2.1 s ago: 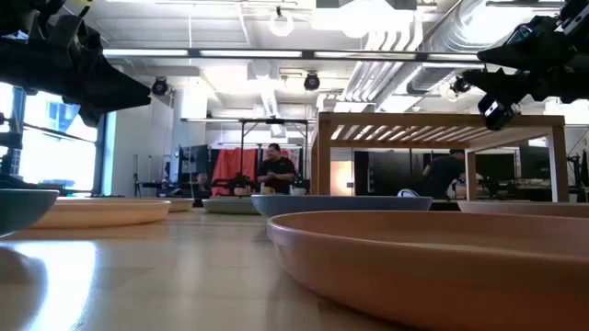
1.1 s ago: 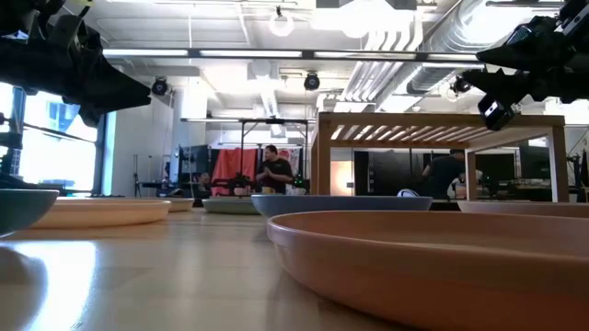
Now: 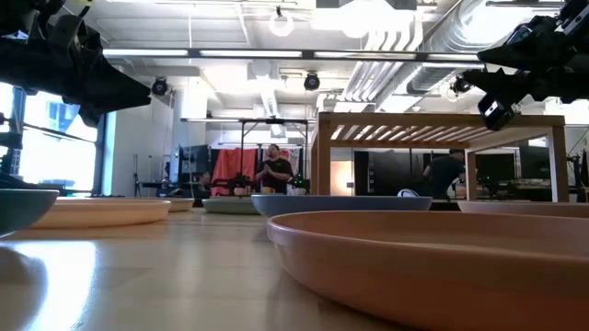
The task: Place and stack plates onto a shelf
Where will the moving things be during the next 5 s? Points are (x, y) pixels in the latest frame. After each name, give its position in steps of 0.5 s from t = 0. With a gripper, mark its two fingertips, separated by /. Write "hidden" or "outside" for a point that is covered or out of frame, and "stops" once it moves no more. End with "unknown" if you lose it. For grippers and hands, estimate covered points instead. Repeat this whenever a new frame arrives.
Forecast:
robot's left gripper: (151, 100)/(151, 93) (151, 100)/(151, 93) (151, 99)/(152, 89) (152, 97)/(153, 87) (153, 93)/(154, 82) (155, 57)/(154, 45) (144, 14)/(141, 2) outside outside outside outside
robot's right gripper: (479, 59)/(467, 74) (479, 59)/(467, 74) (478, 59)/(466, 75) (471, 63)/(461, 78) (471, 64)/(461, 79) (468, 64)/(460, 81) outside outside outside outside outside/(394, 7)

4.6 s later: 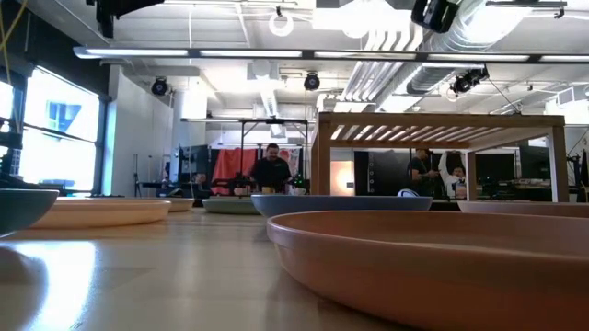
terracotta plate: (449, 265) (449, 265) (449, 265) (449, 265) (449, 265) (452, 265) (464, 265) (485, 223) (448, 66) (410, 36) (388, 40)
robot's left gripper: outside outside (166, 14)/(167, 5) (165, 24)/(166, 15) (165, 24)/(166, 14) (165, 24)/(166, 14) (165, 24)/(166, 15) (165, 24)/(166, 15) (165, 24)/(166, 15) (165, 24)/(166, 15) (163, 28)/(165, 20)
robot's right gripper: outside (404, 3)/(404, 32) (453, 93)/(460, 121) (480, 154)/(484, 172) (497, 195)/(499, 207) (504, 227)/(506, 236) (524, 233)/(524, 234) (518, 186)/(518, 186) (480, 112)/(480, 112) (432, 68)/(432, 68) (430, 68)/(430, 68)

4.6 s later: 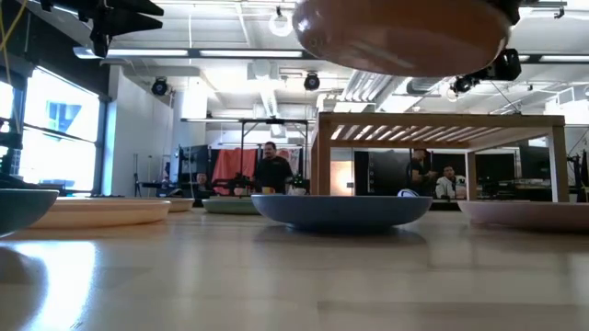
terracotta plate: (402, 30) (385, 42) (371, 52) (360, 72) (354, 101) (359, 111) stops
robot's right gripper: (434, 72)/(434, 72) (427, 67)/(427, 67) (406, 39)/(406, 39) (387, 72)/(387, 72) (380, 107)/(380, 107) (388, 115)/(388, 115) (391, 119)/(391, 119) (395, 121)/(395, 121) stops

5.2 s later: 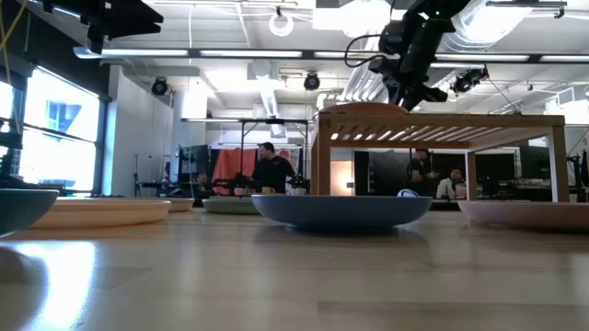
beige plate: (144, 204) (144, 204) (144, 204) (144, 204) (144, 204) (144, 204) (144, 204) (144, 204) (134, 200) (162, 161) (214, 102)
robot's left gripper: (163, 28)/(165, 21) (173, 39)/(176, 33) (171, 83)/(175, 82) (164, 134)/(169, 133) (159, 169)/(165, 170) (156, 187)/(162, 189) (155, 199)/(160, 200) (152, 206)/(155, 208) (142, 205)/(142, 205) (164, 162)/(164, 162) (207, 97)/(207, 97)
robot's right gripper: (389, 118)/(395, 121) (376, 75)/(380, 79) (367, 56)/(371, 60) (362, 52)/(366, 56) (363, 52)/(367, 57) (365, 55)/(369, 59) (365, 55)/(370, 59) (365, 55)/(370, 59) (365, 55)/(370, 59) (365, 55)/(369, 59) (360, 53)/(365, 57)

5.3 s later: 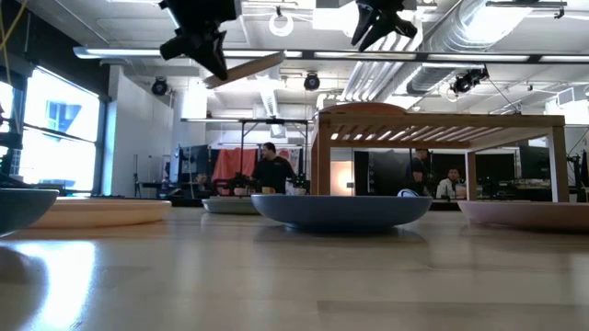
beige plate: (245, 70) (258, 69) (270, 68) (278, 68) (279, 67) (286, 74) (300, 87) (320, 85) (341, 80) (353, 84) (357, 95)
robot's left gripper: (228, 77)/(228, 78) (236, 71)/(236, 71) (236, 82)/(236, 82) (235, 78)/(234, 78) (235, 77)/(233, 79) (238, 76)/(231, 79) (242, 71)/(238, 72) (246, 65)/(245, 68) (241, 78)/(241, 81) (234, 88)/(237, 90) (229, 92)/(232, 95)
robot's right gripper: (354, 46)/(359, 50) (345, 35)/(351, 40) (327, 51)/(334, 56) (323, 64)/(327, 67) (324, 65)/(325, 65) (329, 66)/(329, 66) (344, 81)/(344, 81) (362, 81)/(362, 81) (380, 82)/(380, 82) (381, 93)/(381, 93) (385, 103)/(385, 103)

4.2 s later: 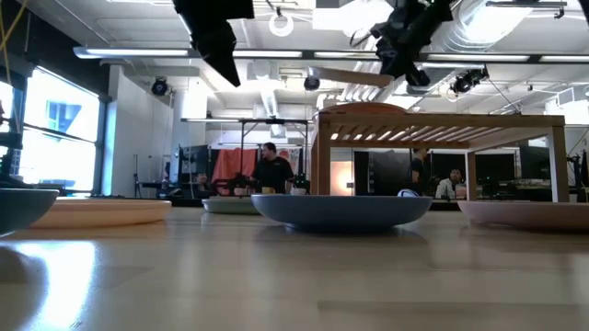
beige plate: (350, 77) (354, 89) (359, 100) (362, 107) stops
robot's left gripper: (238, 82)/(239, 85) (231, 90)/(235, 93) (227, 94)/(231, 96) (225, 95)/(229, 98) (225, 95)/(229, 98) (224, 97)/(228, 99) (225, 99)/(229, 101) (222, 128)/(223, 129) (212, 161)/(208, 163) (219, 171)/(213, 175) (225, 182)/(220, 186)
robot's right gripper: (378, 86)/(378, 86) (383, 96)/(383, 96) (385, 108)/(385, 108) (387, 111)/(388, 111) (387, 111)/(391, 115) (390, 107)/(396, 112) (388, 71)/(393, 77) (369, 45)/(373, 53) (357, 24)/(364, 33) (359, 10)/(366, 19) (352, 4)/(360, 14)

